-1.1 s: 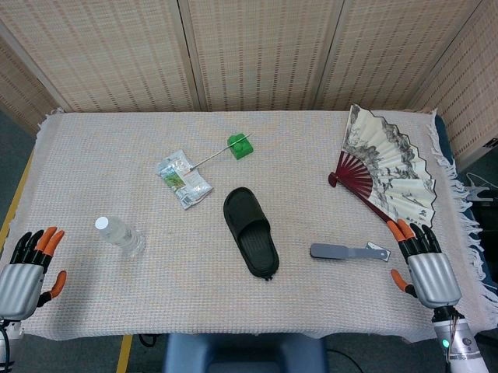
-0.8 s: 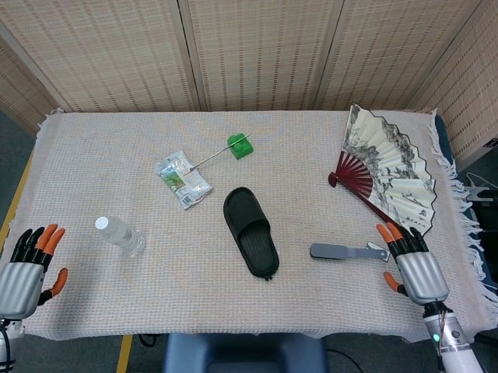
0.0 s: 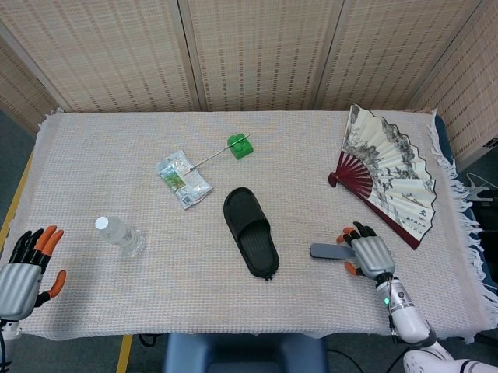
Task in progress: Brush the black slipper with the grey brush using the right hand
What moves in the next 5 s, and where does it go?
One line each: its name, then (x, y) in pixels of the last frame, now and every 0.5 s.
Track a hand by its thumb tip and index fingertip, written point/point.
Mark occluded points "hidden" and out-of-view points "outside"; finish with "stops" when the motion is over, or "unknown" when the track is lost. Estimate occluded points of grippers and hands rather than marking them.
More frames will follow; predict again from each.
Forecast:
grey brush: (349, 252) (349, 253) (351, 257) (355, 252) (363, 235) (334, 224) (308, 208) (291, 208) (274, 205) stops
right robot hand: (346, 263)/(338, 240) (338, 263)/(331, 243) (339, 264)/(335, 246) (345, 258)/(341, 240) (349, 240)/(348, 221) (322, 229)/(321, 212) (297, 214)/(294, 197) (283, 216)/(276, 198) (265, 213)/(259, 196) stops

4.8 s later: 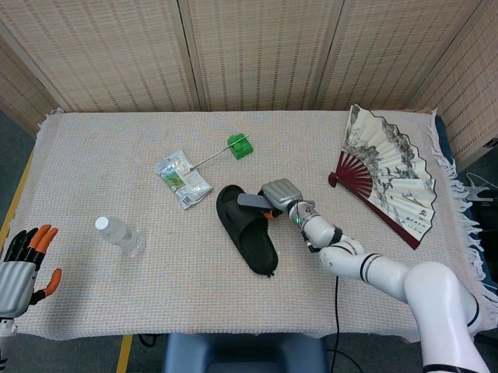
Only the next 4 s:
grey brush: (275, 203) (272, 205) (279, 207) (265, 207) (283, 211) (288, 215) (313, 229) (337, 241) (341, 248)
right robot hand: (265, 214)/(259, 197) (262, 215)/(256, 198) (269, 217)/(264, 200) (257, 216)/(251, 199) (272, 218)/(266, 201) (276, 222)/(270, 205) (301, 237)/(293, 220) (328, 252)/(318, 233) (339, 257)/(321, 227)

